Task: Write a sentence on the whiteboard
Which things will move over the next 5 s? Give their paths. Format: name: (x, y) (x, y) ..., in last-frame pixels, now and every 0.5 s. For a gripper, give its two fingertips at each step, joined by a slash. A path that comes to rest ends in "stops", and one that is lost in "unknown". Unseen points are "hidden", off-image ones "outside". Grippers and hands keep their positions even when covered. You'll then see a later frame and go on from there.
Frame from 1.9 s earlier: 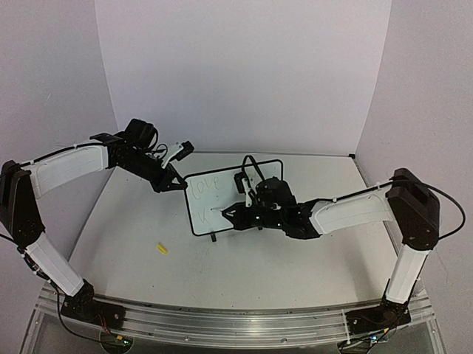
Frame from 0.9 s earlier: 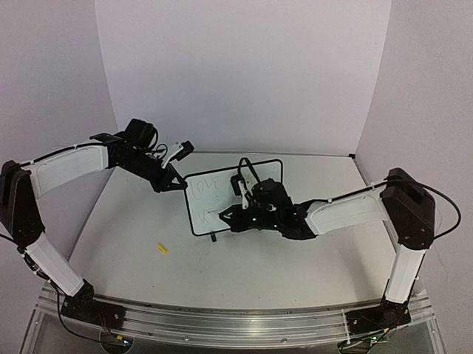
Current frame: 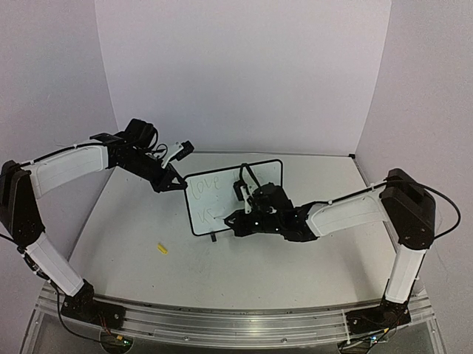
white marker pen: (234, 220) (230, 221) (232, 218) (243, 212) (250, 211) stops
right gripper: (224, 222)/(225, 218) (221, 224)/(221, 220) (222, 220)/(223, 217) (235, 213)/(236, 209) (242, 212)/(243, 209) stops

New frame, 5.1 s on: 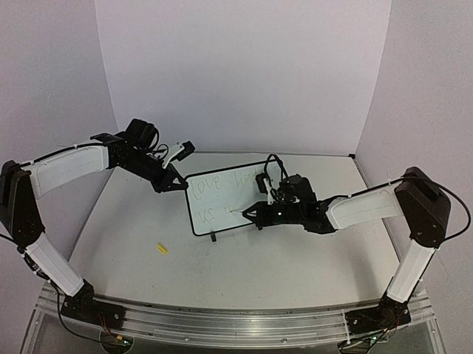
white marker pen: (251, 213) (253, 211) (254, 201) (255, 206) (257, 213) (259, 203) (260, 203) (261, 209) (261, 214) (264, 213) (269, 207)
right gripper: (242, 215)/(243, 212) (245, 213)/(246, 210) (246, 202)/(247, 198) (247, 208)/(247, 204) (248, 215)/(249, 211) (251, 205)/(251, 201) (252, 203)/(253, 200) (252, 210)/(253, 206) (252, 215)/(253, 212) (255, 214)/(255, 210) (260, 208)/(261, 205)

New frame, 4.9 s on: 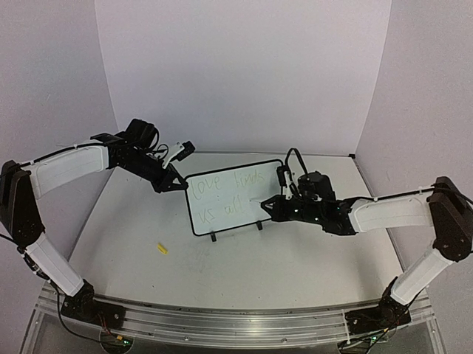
white marker pen: (269, 205) (269, 214) (269, 215) (268, 214) (275, 203) (294, 186) (304, 187) (309, 192) stops
left gripper: (188, 187)/(187, 184) (188, 187)/(187, 184) (188, 187)/(187, 184) (188, 187)/(187, 184) (188, 187)/(187, 184) (182, 183)/(182, 179) (172, 182)/(172, 178) (157, 201)/(157, 197) (166, 219)/(170, 216) (161, 236)/(174, 231) (162, 246)/(175, 240)
right gripper: (260, 206)/(261, 202) (260, 215)/(261, 212) (259, 216)/(260, 212) (259, 215)/(260, 212) (267, 204)/(268, 200) (285, 186)/(287, 182) (295, 187)/(297, 183) (300, 191)/(302, 188) (297, 196)/(299, 192) (296, 194)/(297, 190) (297, 192)/(298, 188)

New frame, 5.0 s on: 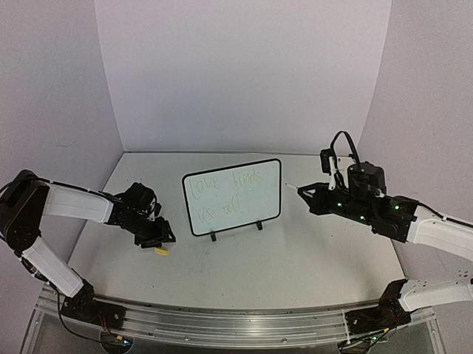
white marker pen: (306, 192) (307, 191) (309, 191) (310, 191) (310, 191) (308, 192) (301, 198) (284, 214) (274, 235) (270, 243) (269, 247)
yellow marker cap: (161, 251) (159, 266) (158, 268) hidden hidden hidden (161, 254) (196, 248) (226, 265) (235, 268) (238, 267)
left gripper: (162, 246)/(175, 240) (163, 263)/(176, 258) (161, 263)/(170, 260) (162, 274)/(171, 271) (159, 277)/(164, 275) (156, 275)/(161, 272) (158, 265)/(162, 261) (192, 257)/(195, 253) (220, 273)/(223, 268) (229, 277)/(231, 272) (232, 276)/(234, 271)
right gripper: (297, 192)/(299, 188) (299, 191)/(300, 187) (301, 191)/(302, 187) (301, 191)/(303, 187) (302, 191)/(303, 187) (300, 192)/(301, 188) (291, 199)/(293, 194) (278, 218)/(278, 213) (273, 238)/(271, 233) (270, 247)/(268, 242) (268, 251)/(266, 246)

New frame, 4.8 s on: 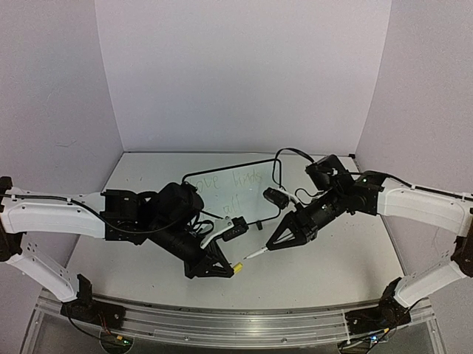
white marker pen: (269, 246) (268, 248) (265, 253) (262, 261) (262, 264) (260, 262) (260, 261) (261, 260) (274, 231) (273, 232) (266, 247)
yellow marker cap: (237, 268) (239, 266) (240, 269) (244, 273) (244, 276) (243, 274) (243, 272) (244, 271) (256, 238) (255, 237) (247, 250)
left gripper: (231, 277)/(234, 271) (233, 275)/(236, 270) (235, 277)/(236, 272) (238, 281)/(241, 276) (238, 283)/(240, 278) (237, 281)/(239, 276) (236, 280)/(239, 275) (237, 278)/(239, 273) (225, 224)/(216, 210) (171, 200)/(171, 192) (141, 195)/(145, 190)
right gripper: (268, 250)/(266, 246) (268, 252)/(265, 248) (265, 256)/(262, 252) (260, 265)/(258, 260) (257, 268)/(255, 264) (256, 267)/(253, 262) (256, 266)/(253, 262) (256, 266)/(253, 261) (271, 234)/(268, 230) (267, 235)/(266, 231) (270, 230)/(273, 229)

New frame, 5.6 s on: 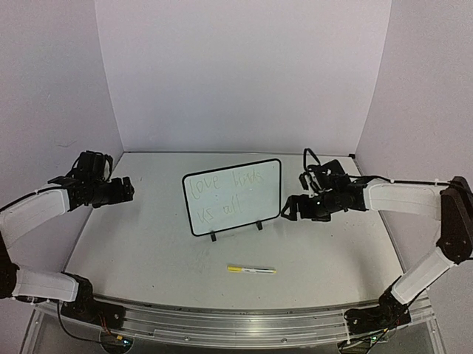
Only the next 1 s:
left gripper: (131, 197)/(134, 190) (112, 190)/(120, 187) (105, 212)/(114, 207)
right gripper: (282, 215)/(290, 220) (333, 193)/(336, 205) (350, 204)/(347, 215)

